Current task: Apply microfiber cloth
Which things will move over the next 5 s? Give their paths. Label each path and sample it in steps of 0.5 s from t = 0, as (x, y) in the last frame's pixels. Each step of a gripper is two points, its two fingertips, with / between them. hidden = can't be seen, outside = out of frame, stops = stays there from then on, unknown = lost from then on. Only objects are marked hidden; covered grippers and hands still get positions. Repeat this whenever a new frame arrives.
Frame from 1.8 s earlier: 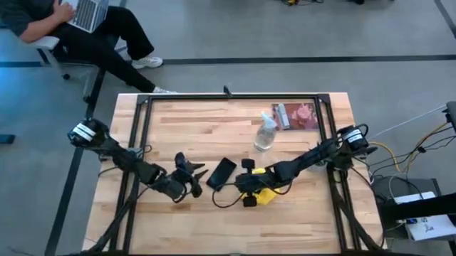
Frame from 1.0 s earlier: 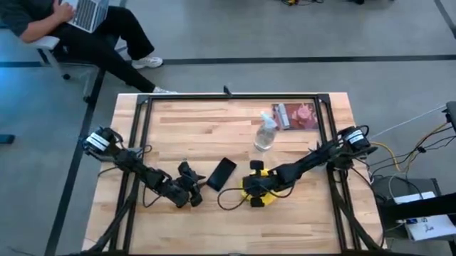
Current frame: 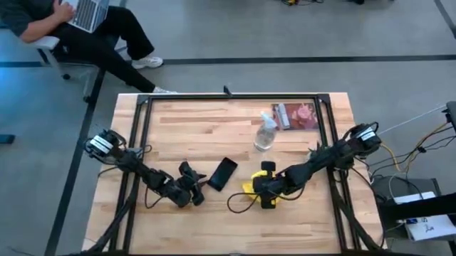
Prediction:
yellow microfiber cloth: (261, 188) (257, 188) (254, 188) (253, 189) (253, 191) (254, 192) (254, 195) (248, 196) (241, 198) stops
right gripper: (256, 191)/(256, 183) (252, 190)/(252, 184) (248, 189)/(248, 185) (247, 187)/(247, 185) (247, 186)/(247, 183) (247, 184)/(247, 181) (243, 184)/(243, 181) (233, 184)/(233, 182) (220, 186)/(220, 183) (218, 190)/(218, 187) (222, 191)/(222, 188)

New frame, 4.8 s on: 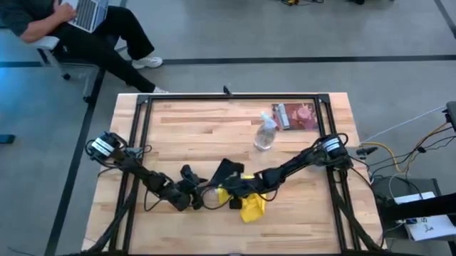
yellow microfiber cloth: (244, 197) (243, 197) (242, 196) (240, 194) (240, 193) (239, 194) (237, 190) (235, 183) (234, 179) stops
right gripper: (223, 191)/(223, 188) (221, 191)/(221, 188) (218, 189)/(218, 186) (217, 184)/(217, 181) (217, 182)/(217, 179) (214, 185)/(214, 182) (211, 178)/(212, 175) (212, 167)/(212, 165) (212, 164)/(213, 161) stops

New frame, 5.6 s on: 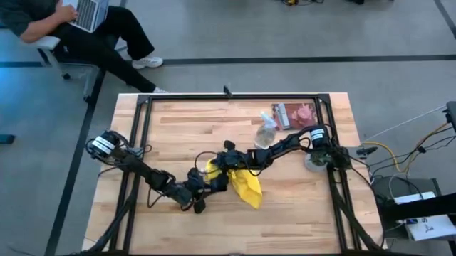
yellow microfiber cloth: (236, 181) (238, 179) (244, 183) (250, 188) (280, 212) (316, 228) (321, 228) stops
left gripper: (214, 191)/(212, 186) (212, 195)/(210, 189) (208, 192)/(207, 187) (204, 190)/(204, 184) (212, 178)/(210, 172) (213, 178)/(212, 172) (215, 178)/(214, 171) (214, 185)/(213, 176) (211, 191)/(211, 185) (212, 182)/(211, 171) (227, 174)/(211, 176)
right gripper: (213, 166)/(214, 164) (217, 161)/(217, 159) (229, 174)/(230, 171) (242, 186)/(242, 183) (271, 207)/(272, 204) (306, 228)/(305, 225) (316, 228)/(311, 225) (321, 226)/(312, 220) (296, 211)/(289, 203) (261, 188)/(258, 179) (259, 185)/(256, 177)

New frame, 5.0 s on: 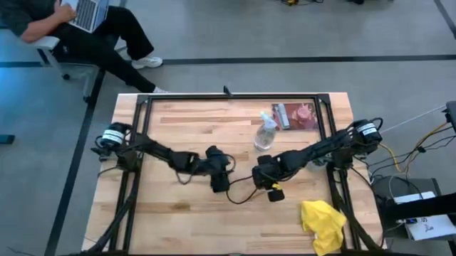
black smartphone: (219, 176) (219, 176) (211, 178) (178, 199) (171, 203) (164, 208) (157, 212) stops
clear spray bottle: (266, 133) (266, 133) (266, 133) (266, 133) (266, 133) (266, 133) (266, 133) (266, 133) (265, 133) (263, 133) (251, 136)
left gripper: (227, 174)/(211, 176) (228, 174)/(211, 176) (219, 178)/(202, 180) (187, 198)/(170, 199) (197, 189)/(183, 190) (206, 180)/(195, 181) (216, 171)/(208, 171) (224, 151)/(222, 149) (220, 147)/(220, 146) (216, 142)/(216, 141) (210, 130)/(210, 129)
right gripper: (259, 185)/(256, 177) (263, 192)/(260, 186) (261, 191)/(259, 187) (260, 190)/(259, 186) (267, 176)/(266, 171) (273, 163)/(272, 157) (280, 149)/(279, 142) (281, 131)/(286, 122) (271, 128)/(277, 118) (260, 126)/(267, 116) (249, 129)/(254, 120)

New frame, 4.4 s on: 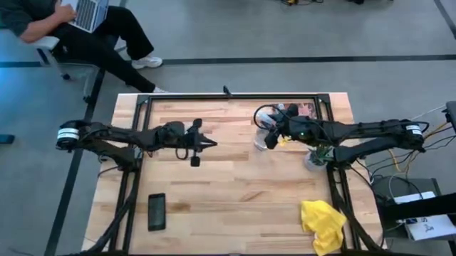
clear spray bottle: (265, 133) (254, 135) (242, 138) (231, 140) (231, 143) stops
left gripper: (217, 144)/(217, 143) (212, 133)/(211, 131) (206, 121)/(205, 120) (200, 110)/(199, 108) (200, 105)/(199, 103) (200, 100)/(199, 98) (207, 104)/(205, 102) (204, 132)/(204, 131) (192, 135)/(192, 134) (188, 137)/(188, 135) (183, 137)/(183, 136)
right gripper: (262, 126)/(269, 115) (251, 128)/(256, 119) (240, 131)/(243, 123) (229, 133)/(230, 127) (229, 137)/(230, 127) (228, 141)/(229, 128) (239, 144)/(240, 128) (257, 145)/(258, 138) (259, 156)/(259, 154) (268, 155)/(268, 153) (277, 154)/(277, 152)

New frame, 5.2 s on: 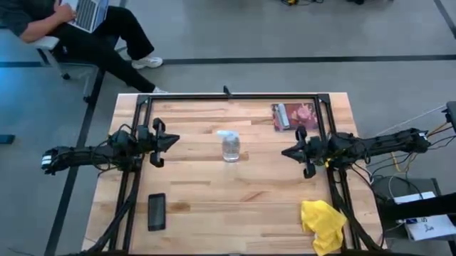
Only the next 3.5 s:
left gripper: (180, 137)/(180, 136) (178, 139)/(178, 137) (177, 139)/(177, 137) (179, 141)/(179, 139) (182, 142)/(182, 141) (185, 144)/(185, 143) stops
right gripper: (281, 154)/(281, 152) (289, 152)/(289, 151) (292, 154)/(292, 153) (291, 159)/(291, 158) stops

